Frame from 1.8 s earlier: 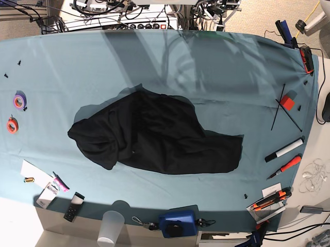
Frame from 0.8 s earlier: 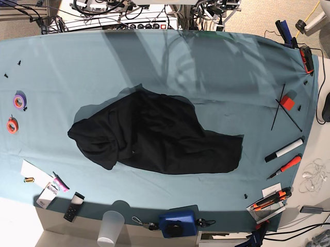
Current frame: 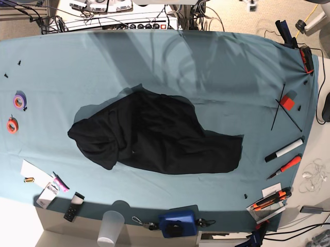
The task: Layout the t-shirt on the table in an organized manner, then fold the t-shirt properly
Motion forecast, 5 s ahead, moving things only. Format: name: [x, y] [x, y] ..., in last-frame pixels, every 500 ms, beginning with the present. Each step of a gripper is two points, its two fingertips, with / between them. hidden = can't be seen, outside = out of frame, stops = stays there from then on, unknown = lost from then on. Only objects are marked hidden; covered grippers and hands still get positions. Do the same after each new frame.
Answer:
robot's left gripper: [240, 1]/[240, 1] outside outside [291, 41]/[291, 41] [297, 82]/[297, 82] [302, 100]/[301, 100] [312, 99]/[300, 100] outside/[318, 99] [329, 97]/[317, 100] [329, 97]/[317, 100] [325, 99]/[313, 101]
robot's right gripper: outside outside outside [97, 27]/[96, 27] [85, 67]/[85, 67] [66, 89]/[66, 89] [82, 92]/[67, 95] [92, 116]/[78, 119] [94, 126]/[81, 129] [109, 131]/[104, 133] [80, 142]/[80, 143]

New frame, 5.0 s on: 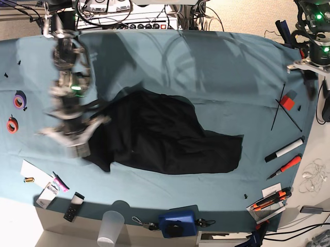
black t-shirt: [154, 136] [141, 133] [134, 130] [130, 127] [130, 127] [129, 128] [125, 130] [121, 132] [122, 134] [123, 135] [121, 136]
robot's left gripper: [325, 99]/[313, 101] [295, 103]/[282, 100] [222, 105]/[209, 97] [171, 98]/[157, 85] [122, 100]/[109, 86] [118, 102]/[106, 90] [109, 120]/[109, 119] [113, 191]/[112, 190] [148, 204]/[131, 191] [177, 154]/[162, 143] [174, 113]/[159, 100]
robot's right gripper: [80, 142]/[80, 143] [32, 117]/[31, 117] [25, 88]/[24, 88] [28, 86]/[28, 86] [28, 86]/[28, 86] [28, 85]/[28, 85] [28, 86]/[28, 86] [28, 88]/[28, 88] [29, 99]/[29, 99] [12, 131]/[11, 131] [11, 154]/[10, 153]

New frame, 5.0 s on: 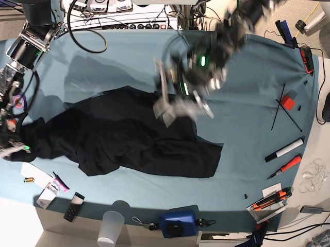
black t-shirt: [121, 136] [122, 136] [124, 136] [130, 140] [139, 144] [146, 145] [150, 143] [151, 141] [153, 139] [157, 135] [157, 137]
robot's left gripper: [174, 113]/[159, 100] [162, 99]/[150, 84] [159, 109]/[147, 96] [161, 104]/[160, 103] [209, 118]/[208, 117] [231, 119]/[230, 119] [230, 118]/[229, 117] [245, 146]/[244, 146] [253, 129]/[252, 129] [247, 120]/[246, 120] [246, 121]/[245, 121]
robot's right gripper: [11, 154]/[10, 153] [18, 155]/[18, 155] [19, 154]/[18, 154] [19, 153]/[18, 153] [37, 146]/[37, 146] [37, 145]/[36, 145] [58, 133]/[49, 131] [20, 143]/[15, 141] [54, 99]/[48, 98] [89, 95]/[82, 95] [86, 110]/[85, 110]

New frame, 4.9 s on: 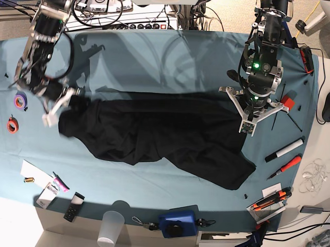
black t-shirt: [157, 135] [155, 145] [152, 142] [153, 138] [153, 138] [131, 171] [142, 197] [141, 200] [142, 166] [143, 149] [150, 143]
robot's left gripper: [246, 121]/[245, 121] [245, 121]/[244, 121] [249, 123]/[248, 122] [260, 130]/[259, 129] [249, 139]/[248, 139] [246, 200]/[245, 200] outside [248, 211]/[247, 211] [240, 143]/[239, 143] [237, 103]/[236, 103] [243, 101]/[242, 101]
robot's right gripper: [88, 106]/[87, 106] [48, 133]/[47, 133] [56, 121]/[54, 122] [55, 117]/[54, 117] [62, 126]/[61, 126] [34, 184]/[33, 184] [40, 227]/[38, 227] [39, 205]/[38, 205] [63, 137]/[62, 137] [75, 88]/[74, 88] [77, 92]/[77, 91]

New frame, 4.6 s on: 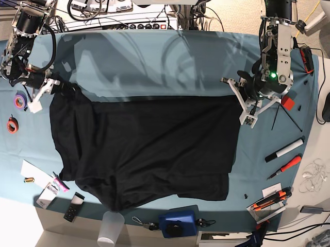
black t-shirt: [143, 149] [152, 142] [160, 135] [161, 154] [150, 188] [142, 216] [147, 225] [160, 196] [161, 160] [147, 143] [145, 142]
robot's left gripper: [237, 103]/[236, 103] [247, 104]/[246, 104] [270, 85]/[269, 84] [267, 150]/[266, 150] [270, 228]/[269, 228] outside outside [279, 205]/[279, 205] [280, 146]/[279, 146] [281, 109]/[281, 109] [245, 120]/[245, 120]
robot's right gripper: [75, 89]/[75, 89] [78, 88]/[78, 87] [84, 67]/[83, 68] [72, 123]/[71, 124] [29, 220]/[28, 220] outside outside/[36, 246] [57, 192]/[56, 193] [54, 116]/[53, 116] [82, 71]/[81, 71] [80, 68]/[79, 68]

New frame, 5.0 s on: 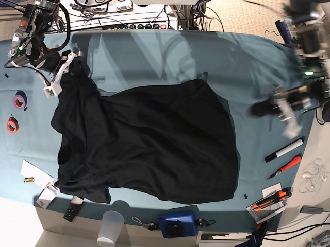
black t-shirt: [145, 142] [145, 142] [145, 142] [145, 142] [145, 142] [150, 140] [157, 135] [160, 129] stops
black zip tie: [272, 109] [265, 110] [260, 111] [260, 111] [260, 111] hidden hidden hidden hidden hidden hidden
robot's left gripper: [249, 119]/[248, 119] [242, 106]/[242, 105] [218, 93]/[207, 86] [202, 94]/[190, 87] [206, 97]/[200, 94] [235, 98]/[234, 98] [258, 80]/[257, 80] [261, 77]/[259, 77] [265, 76]/[257, 75] [274, 90]/[261, 88] [292, 99]/[277, 98]
robot's right gripper: [81, 68]/[79, 68] [78, 71]/[76, 71] [78, 71]/[76, 71] [78, 71]/[76, 71] [78, 71]/[76, 71] [76, 82]/[75, 83] [88, 60]/[86, 61] [92, 59]/[86, 62] [43, 80]/[37, 81] [60, 84]/[54, 86] [79, 61]/[73, 64]

